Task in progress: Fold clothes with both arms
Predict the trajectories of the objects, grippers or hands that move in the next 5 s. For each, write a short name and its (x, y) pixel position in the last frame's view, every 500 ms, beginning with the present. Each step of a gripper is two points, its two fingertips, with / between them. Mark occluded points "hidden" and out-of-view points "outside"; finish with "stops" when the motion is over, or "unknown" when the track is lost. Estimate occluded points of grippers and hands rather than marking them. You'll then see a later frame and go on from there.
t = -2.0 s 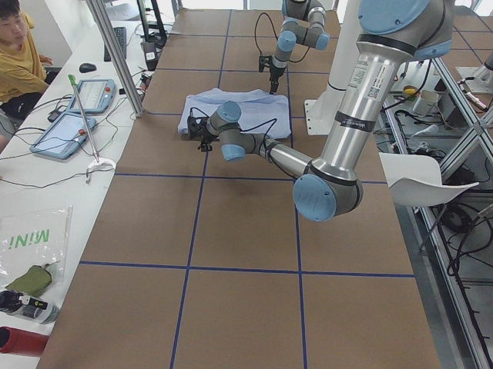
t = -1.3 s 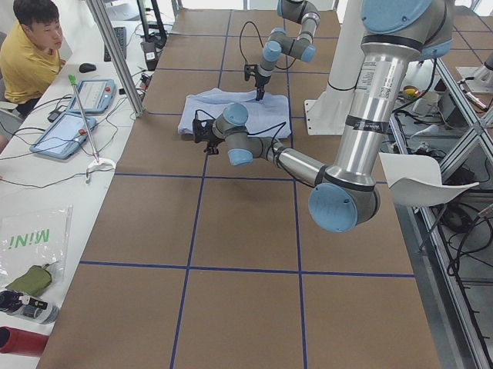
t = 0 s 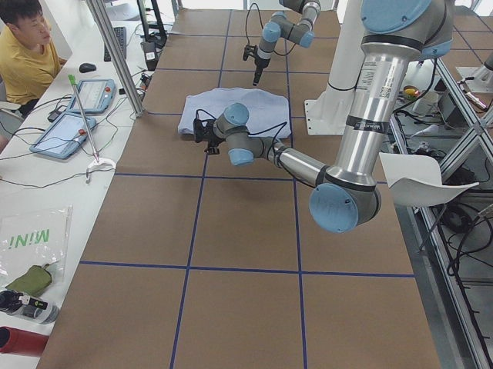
robot's left gripper: (206, 151)/(205, 138) (207, 151)/(205, 139) (207, 151)/(206, 139) (207, 151)/(205, 139) (206, 151)/(205, 138) (206, 151)/(205, 138) (206, 151)/(205, 139) (212, 146)/(209, 134) (251, 139)/(246, 128) (279, 139)/(273, 129) (290, 141)/(284, 132)
robot's right gripper: (256, 86)/(259, 75) (267, 95)/(277, 88) (274, 99)/(287, 95) (273, 102)/(287, 100) (274, 104)/(287, 101) (275, 105)/(285, 103) (280, 104)/(281, 104) (279, 101)/(280, 101) stops

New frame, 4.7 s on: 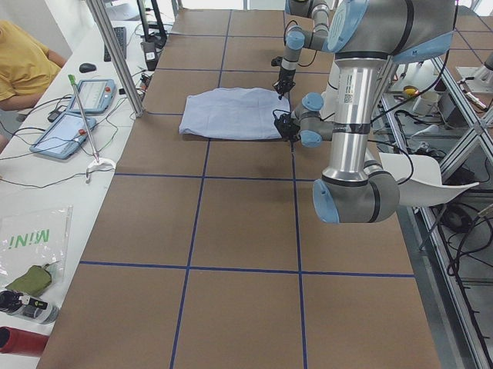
light blue shirt: (235, 114) (235, 113) (234, 113) (231, 113) (224, 112) (219, 112) (215, 112) (211, 112) stops
robot's left gripper: (286, 140)/(280, 131) (290, 139)/(285, 132) (287, 133)/(287, 133) (284, 114)/(284, 114) (253, 99)/(253, 99) (224, 103)/(224, 103) (203, 115)/(203, 115) (183, 125)/(182, 123) (173, 133)/(168, 121) (178, 146)/(176, 133) (172, 182)/(179, 168)
robot's right gripper: (280, 100)/(281, 99) (280, 99)/(281, 99) (280, 99)/(281, 99) (281, 91)/(281, 91) (263, 77)/(263, 77) (234, 79)/(235, 79) (212, 88)/(212, 87) (195, 92)/(197, 91) (180, 81)/(192, 78) (188, 72)/(200, 67) (205, 52)/(212, 45)

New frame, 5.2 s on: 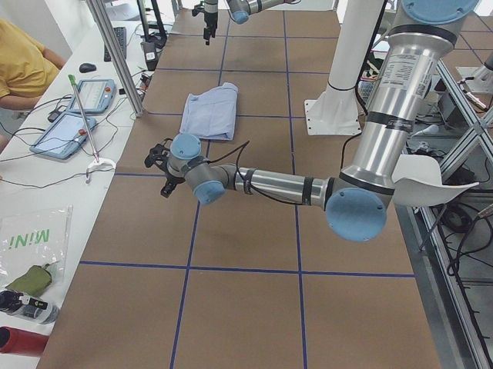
robot's left gripper: (167, 195)/(176, 182) (158, 234)/(172, 218) (171, 257)/(188, 234) (181, 259)/(196, 234) (186, 249)/(199, 224) (191, 246)/(203, 220) (197, 252)/(209, 227) (198, 251)/(210, 225) (196, 248)/(209, 223) (195, 245)/(208, 221) (194, 244)/(207, 220)
robot's right gripper: (210, 44)/(215, 37) (222, 24)/(224, 17) (235, 13)/(237, 7) (240, 13)/(240, 7) (240, 13)/(239, 7) (242, 14)/(242, 8) (240, 12)/(240, 5) (240, 12)/(239, 4) (239, 12)/(239, 5) (236, 12)/(235, 5) (235, 12)/(234, 5)

